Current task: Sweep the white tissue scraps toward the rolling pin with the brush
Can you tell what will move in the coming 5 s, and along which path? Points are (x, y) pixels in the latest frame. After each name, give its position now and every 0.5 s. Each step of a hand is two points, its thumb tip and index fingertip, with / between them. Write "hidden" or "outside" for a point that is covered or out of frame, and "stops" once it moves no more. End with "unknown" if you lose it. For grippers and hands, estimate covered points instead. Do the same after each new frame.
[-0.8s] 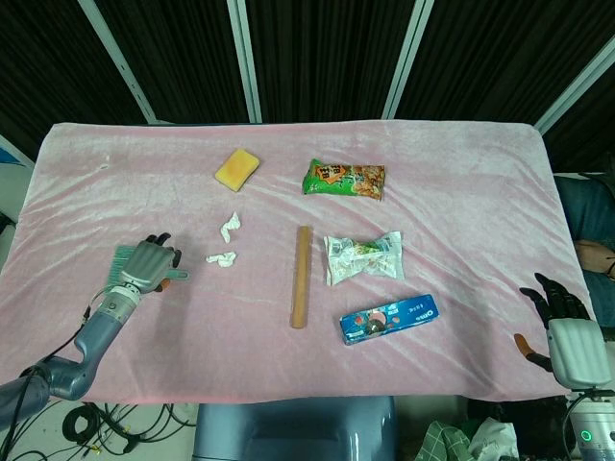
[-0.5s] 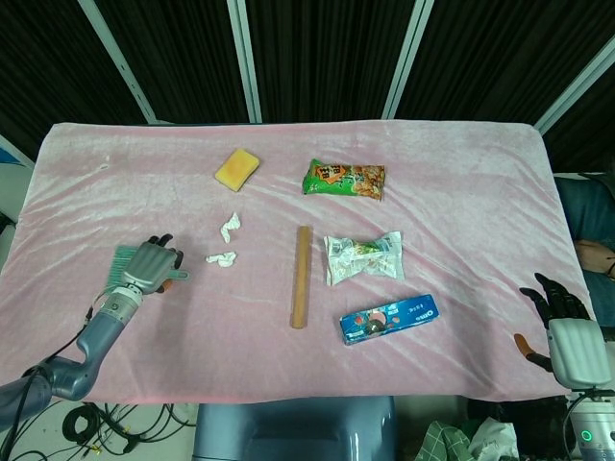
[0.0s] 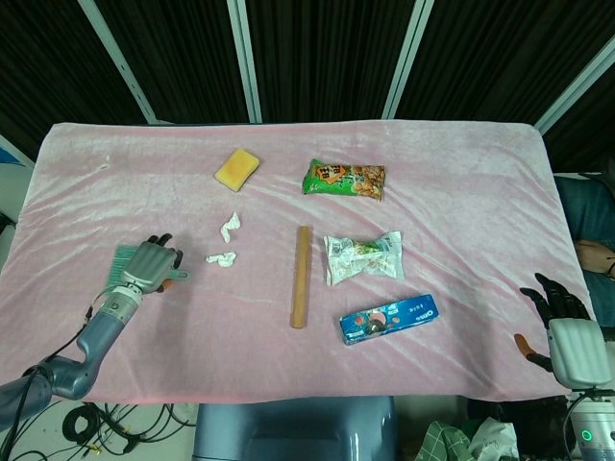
teal hand brush: (142, 271) (143, 271) (143, 268) (149, 256) (173, 232) (210, 217) (235, 231) (277, 234) (278, 229) (258, 240) (257, 250)
white tissue scrap: (230, 227) (230, 227) (230, 227) (230, 227) (230, 227) (230, 227) hidden (278, 237) stops
white tissue scrap: (222, 259) (222, 259) (222, 259) (222, 259) (222, 259) (222, 259) (227, 263) (249, 272) (262, 278) stops
left robot hand: (171, 281)/(177, 268) (172, 281)/(178, 269) (171, 277)/(177, 266) (176, 260)/(179, 247) (197, 232)/(197, 218) (232, 219)/(234, 205) (258, 231)/(260, 216) (293, 228)/(293, 213) (291, 223)/(290, 208) (274, 236)/(274, 222) (277, 247)/(277, 234)

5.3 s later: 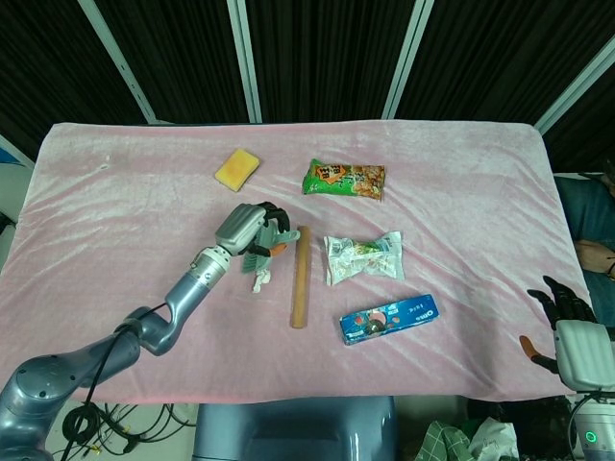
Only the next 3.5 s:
teal hand brush: (265, 246) (288, 253) (307, 249) (291, 235) (232, 240) (199, 256) (188, 260) (189, 263)
white tissue scrap: (278, 236) (289, 238) stops
white tissue scrap: (261, 279) (268, 282) (288, 292) stops
left robot hand: (286, 245)/(287, 231) (308, 252)/(309, 237) (321, 240)/(318, 226) (305, 230)/(303, 216) (256, 245)/(260, 232) (225, 262)/(229, 250) (217, 269)/(226, 248) (220, 274)/(235, 239)

